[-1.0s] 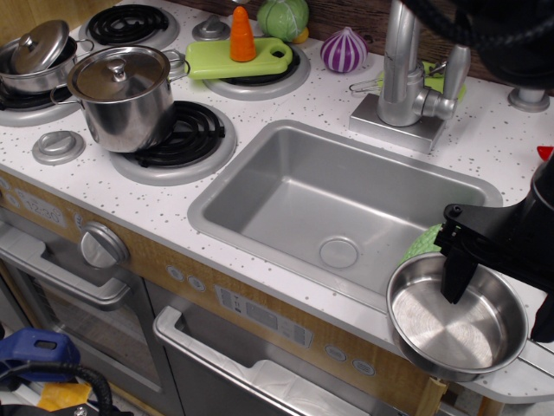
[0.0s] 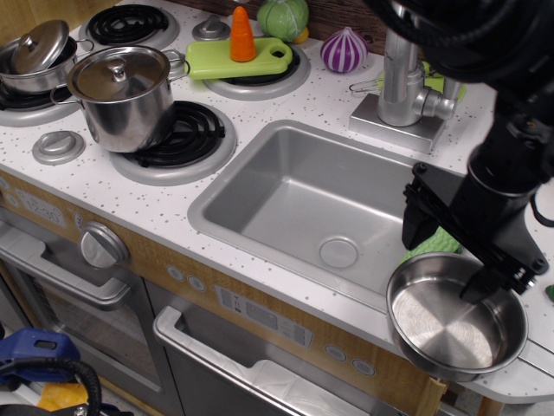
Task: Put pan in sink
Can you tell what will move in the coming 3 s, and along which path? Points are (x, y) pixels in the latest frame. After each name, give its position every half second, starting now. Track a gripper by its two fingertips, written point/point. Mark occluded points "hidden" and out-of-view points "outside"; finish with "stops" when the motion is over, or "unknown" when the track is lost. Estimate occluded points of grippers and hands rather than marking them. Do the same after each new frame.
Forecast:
steel pan with wire handle: (458, 318) (458, 318) (456, 315) (426, 270) (347, 215) (309, 193) (306, 197)
black robot gripper: (408, 249)/(464, 302) (400, 259)/(445, 306) (419, 279)/(430, 291) (376, 245)/(382, 256) (320, 179)/(325, 189) (302, 159)/(304, 167) (301, 159)/(303, 168)

